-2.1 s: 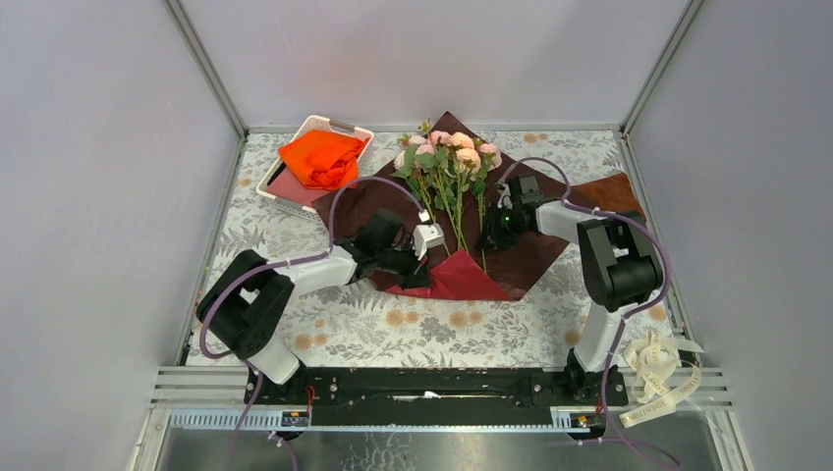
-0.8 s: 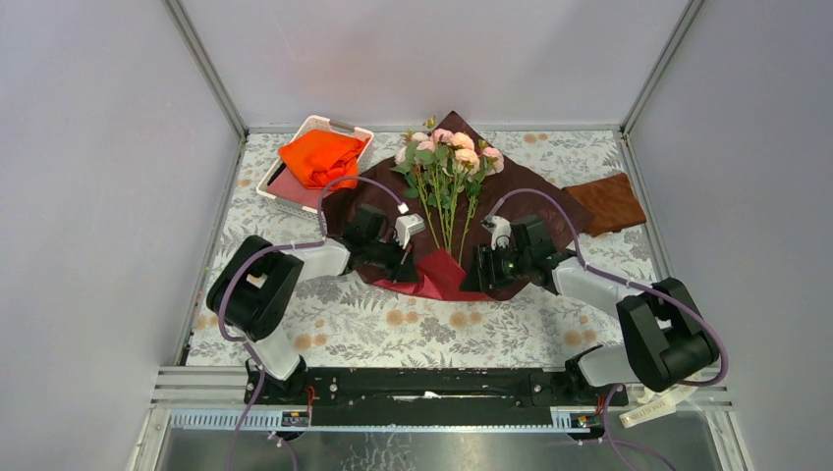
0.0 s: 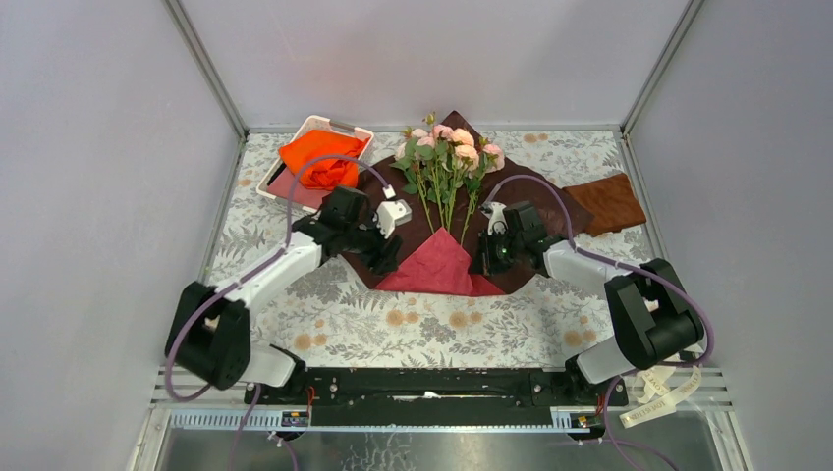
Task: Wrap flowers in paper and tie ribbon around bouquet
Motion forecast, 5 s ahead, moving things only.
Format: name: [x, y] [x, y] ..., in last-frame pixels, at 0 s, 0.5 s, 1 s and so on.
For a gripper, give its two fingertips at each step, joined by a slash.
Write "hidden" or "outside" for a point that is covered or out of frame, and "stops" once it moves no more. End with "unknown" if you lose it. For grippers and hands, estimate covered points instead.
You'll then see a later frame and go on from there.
red and brown wrapping paper: [453, 217] [453, 216] [453, 216] [453, 216] [453, 216] [453, 216] [453, 216] [451, 215] [433, 215] [419, 214] [420, 212]
robot's left gripper: [388, 252]/[399, 268] [425, 276]/[427, 279] [429, 279]/[431, 281] [428, 278]/[430, 279] [426, 277]/[429, 279] [426, 277]/[429, 279] [447, 263]/[450, 268] [451, 262]/[455, 267] [449, 258]/[452, 262] [444, 252]/[447, 255] [443, 249]/[446, 251]
robot's right gripper: [470, 270]/[470, 270] [472, 268]/[472, 268] [481, 259]/[490, 259] [478, 280]/[478, 280] [530, 271]/[534, 274] [561, 226]/[579, 247] [560, 231]/[561, 232] [566, 217]/[566, 217] [498, 182]/[498, 182] [439, 184]/[439, 184] [453, 193]/[485, 198]

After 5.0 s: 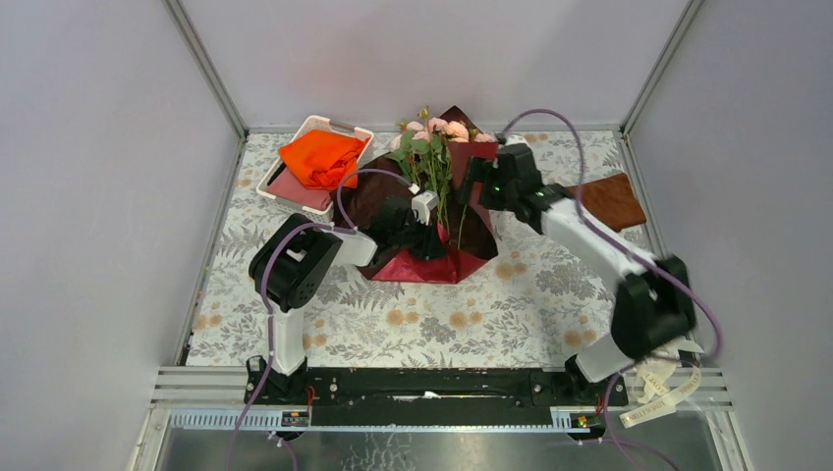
robot's left gripper: [443, 249]/[446, 251] [444, 247]/[448, 249] [444, 247]/[448, 249] [428, 235]/[442, 242] [420, 173]/[440, 191] [485, 201]/[490, 234] [464, 213]/[468, 245] [469, 220]/[463, 254] [461, 225]/[461, 227] [443, 199]/[443, 199] [448, 209]/[463, 232]
robot's right gripper: [458, 194]/[491, 199] [462, 289]/[493, 293] [468, 257]/[473, 257] [457, 253]/[457, 253] [455, 263]/[455, 263] stops

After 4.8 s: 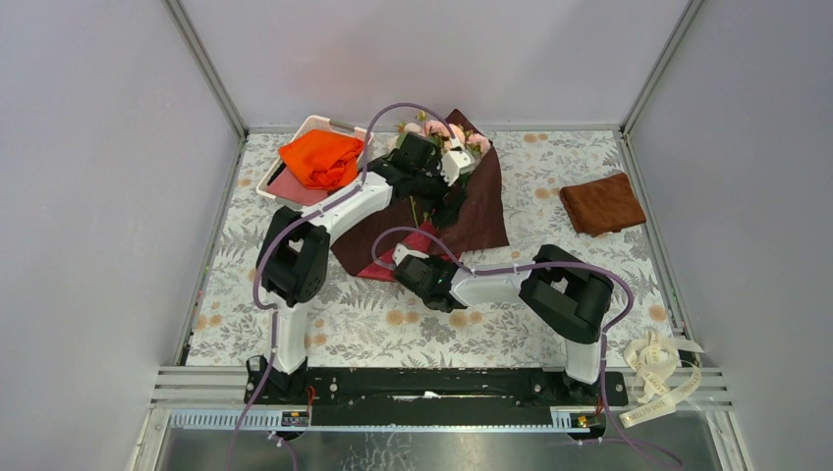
red and brown wrapping paper: [419, 212] [421, 212] [419, 213] [416, 214] [416, 215] [416, 216] [416, 216] [416, 216] [413, 216] [404, 219] [401, 221]
robot's left gripper: [440, 196]/[456, 220] [452, 226]/[462, 241] [453, 230]/[453, 230] [445, 229]/[445, 229] [447, 228]/[447, 228] [447, 228]/[447, 228] [446, 228]/[446, 228] [445, 227]/[445, 227] [443, 226]/[446, 228] [417, 196]/[433, 210] [396, 201]/[412, 218]
robot's right gripper: [456, 265]/[456, 265] [455, 265]/[455, 265] [447, 275]/[460, 251] [451, 266]/[477, 245] [489, 217]/[511, 221] [483, 212]/[486, 212] [472, 205]/[472, 205] [477, 212]/[493, 215] [468, 213]/[468, 213] [436, 180]/[436, 180] [407, 171]/[407, 171]

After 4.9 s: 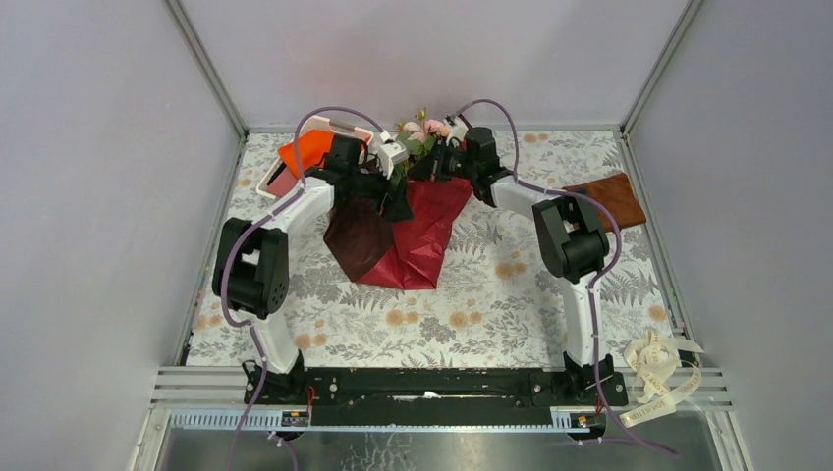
pink flower bouquet: [423, 169] [423, 169] [419, 170] [417, 170] [416, 170] [418, 174] [427, 181] [434, 186] stops
red and brown wrapping paper: [401, 221] [401, 221] [398, 219] [401, 215] [402, 215] [405, 218] [414, 227] [421, 233] [418, 232] [418, 232] [425, 229]
robot's left gripper: [397, 197]/[413, 214] [396, 201]/[407, 209] [389, 220]/[389, 220] [385, 225]/[385, 225] [385, 229]/[385, 229] [391, 232]/[391, 232] [416, 246]/[416, 246] [415, 246]/[415, 246] [348, 212]/[370, 214] [327, 243]/[349, 240] [358, 220]/[358, 220]
robot's right gripper: [408, 172]/[408, 172] [401, 170]/[401, 170] [414, 197]/[425, 196] [420, 277]/[422, 276] [434, 259]/[455, 259] [444, 254]/[444, 254] [479, 278]/[490, 280] [429, 279]/[429, 279] [427, 287]/[427, 287] stops

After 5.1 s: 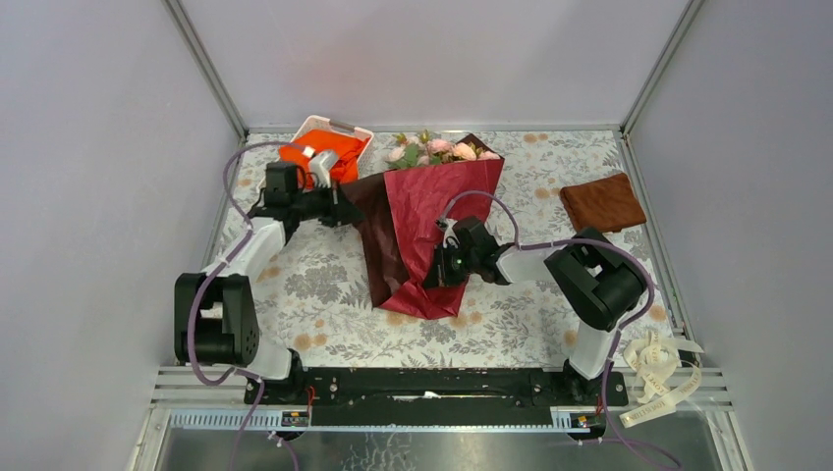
pink flower bouquet: [436, 185] [450, 184] [456, 186] [456, 187] [455, 185] [453, 180] stops
red and brown wrapping paper: [426, 229] [452, 233] [459, 236] [459, 236] [457, 234] [450, 227] stops
robot's left gripper: [366, 215]/[366, 215] [458, 221]/[458, 221] [470, 223]/[470, 223] [463, 224]/[463, 224] [460, 239]/[460, 239] [468, 219]/[468, 219] [465, 233]/[465, 233] [466, 234]/[466, 234] [467, 235]/[467, 235] [464, 234]/[470, 240] [440, 238]/[441, 241]
robot's right gripper: [425, 286]/[425, 286] [424, 286]/[424, 286] [442, 290]/[442, 290] [444, 286]/[444, 286] [475, 245]/[493, 251] [466, 249]/[466, 249] [459, 255]/[461, 255] [483, 211]/[502, 220] [470, 186]/[490, 200] [473, 212]/[473, 212] [479, 211]/[479, 211]

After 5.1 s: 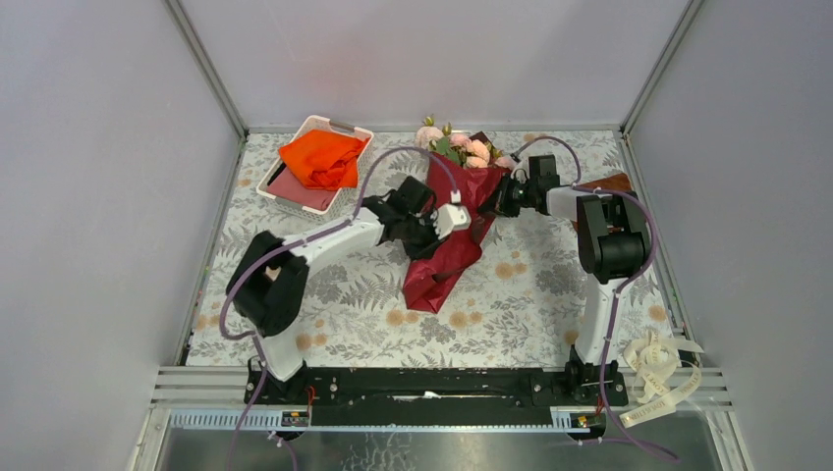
cream ribbon: [660, 375] [660, 375] [660, 375] [660, 375] [660, 375] [660, 375] [660, 375] [660, 375] [660, 375] [636, 317] [601, 233]
robot's left gripper: [431, 254]/[432, 257] [448, 305]/[448, 311] [464, 337]/[459, 353] [466, 282]/[467, 295] [472, 293]/[470, 309] stops
robot's right gripper: [479, 210]/[479, 210] [478, 212]/[478, 212] [478, 212]/[478, 212] [478, 212]/[478, 212] [521, 193]/[537, 198] [486, 219]/[492, 218] [617, 235]/[635, 269] [677, 331]/[662, 363] [664, 350]/[664, 350] [636, 174]/[636, 174] [653, 6]/[653, 6]

